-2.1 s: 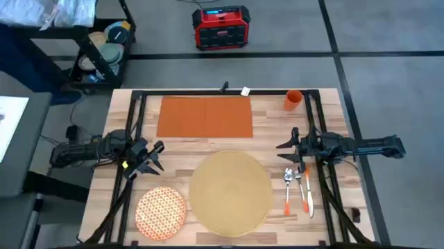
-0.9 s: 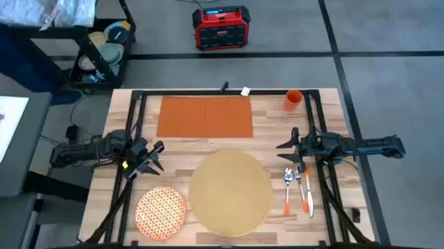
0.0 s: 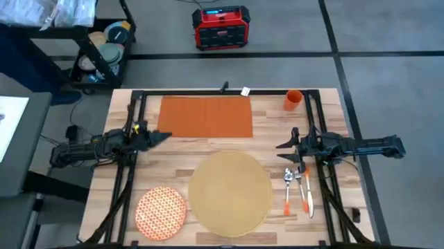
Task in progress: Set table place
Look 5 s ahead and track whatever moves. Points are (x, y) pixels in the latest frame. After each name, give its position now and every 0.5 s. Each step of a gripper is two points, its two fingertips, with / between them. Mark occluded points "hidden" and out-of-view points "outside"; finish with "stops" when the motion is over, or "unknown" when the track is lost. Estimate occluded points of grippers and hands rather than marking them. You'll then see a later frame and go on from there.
left gripper: (172, 133)/(171, 135) (172, 125)/(171, 128) (153, 79)/(153, 83) (153, 90)/(148, 95) (153, 96)/(150, 103) (157, 104)/(154, 115) (158, 110)/(156, 122) (159, 116)/(157, 127) (160, 121)/(158, 130) (156, 123)/(155, 127) (152, 116)/(151, 120)
right gripper: (276, 147)/(277, 155) (276, 142)/(276, 150) (314, 113)/(314, 121) (330, 89)/(329, 98) (316, 80)/(316, 106) (310, 91)/(313, 108) (306, 92)/(310, 107) stops

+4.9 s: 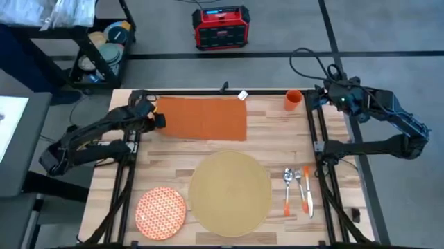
orange cloth napkin: (199, 118) (195, 120) (201, 121) (206, 122) (210, 122) (213, 123) stops
left gripper: (153, 118)/(152, 121) (148, 111)/(148, 114) (163, 112)/(162, 116) (180, 115)/(179, 119) (196, 118)/(196, 122) (207, 122)/(206, 125) (211, 122)/(210, 126) (221, 128)/(220, 131) (227, 132)/(226, 135) (227, 129)/(224, 136) (214, 120)/(211, 130)

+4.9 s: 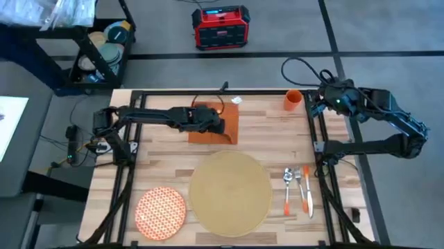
left gripper: (217, 122)/(215, 132) (200, 111)/(196, 121) (199, 109)/(193, 119) (200, 109)/(193, 119) (200, 110)/(194, 119) (199, 112)/(195, 118) (199, 113)/(196, 117) (204, 110)/(202, 113) (210, 106)/(209, 109) (218, 105)/(216, 109) (225, 105)/(223, 109)

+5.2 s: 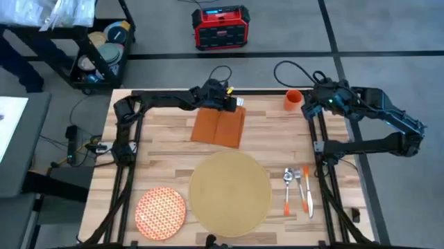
orange cloth napkin: (219, 124) (219, 124) (219, 124) (219, 124) (219, 124) (219, 124) (219, 124) (210, 122) (199, 119) (187, 116) (193, 124)
left gripper: (228, 104)/(226, 109) (219, 105)/(216, 112) (210, 107)/(205, 116) (198, 105)/(193, 115) (198, 109)/(194, 118) (200, 110)/(195, 120) (200, 113)/(198, 119) (194, 110)/(192, 114) (186, 104)/(185, 108) (178, 99)/(178, 102) (175, 112)/(174, 116)
right gripper: (303, 100)/(307, 116) (303, 101)/(307, 117) (302, 102)/(307, 118) (300, 102)/(304, 118) (295, 102)/(299, 118) stops

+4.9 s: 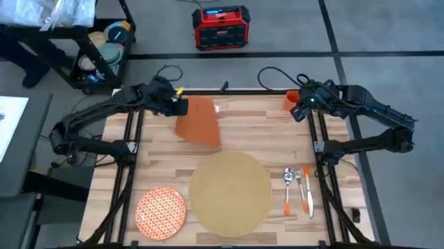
orange cloth napkin: (197, 121) (179, 138) (188, 134) (194, 134) (201, 133) (206, 132) (211, 132) (215, 131) (217, 130) (216, 130) (200, 136)
left gripper: (178, 107)/(177, 111) (164, 133)/(163, 137) (176, 120)/(175, 124) (187, 123)/(187, 126) (198, 124)/(197, 127) (204, 124)/(203, 128) (209, 126)/(208, 130) (214, 127)/(213, 132) (213, 123)/(211, 129) (212, 127)/(209, 131) (197, 139)/(194, 141)

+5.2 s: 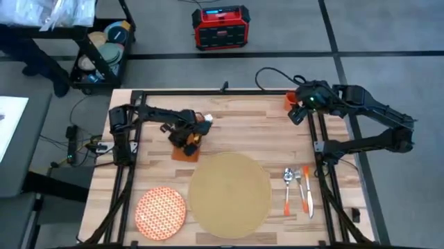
orange cloth napkin: (189, 139) (190, 141) (191, 142) (188, 149) (178, 163) (169, 165) (160, 166) stops
left gripper: (187, 144)/(184, 146) (188, 150)/(186, 152) (191, 144)/(189, 147) (187, 152)/(185, 155) (180, 167)/(178, 170) (172, 172)/(169, 174) (163, 174)/(161, 177) (172, 175)/(170, 178) (168, 180)/(165, 182) (165, 178)/(163, 179) (163, 175)/(160, 177)

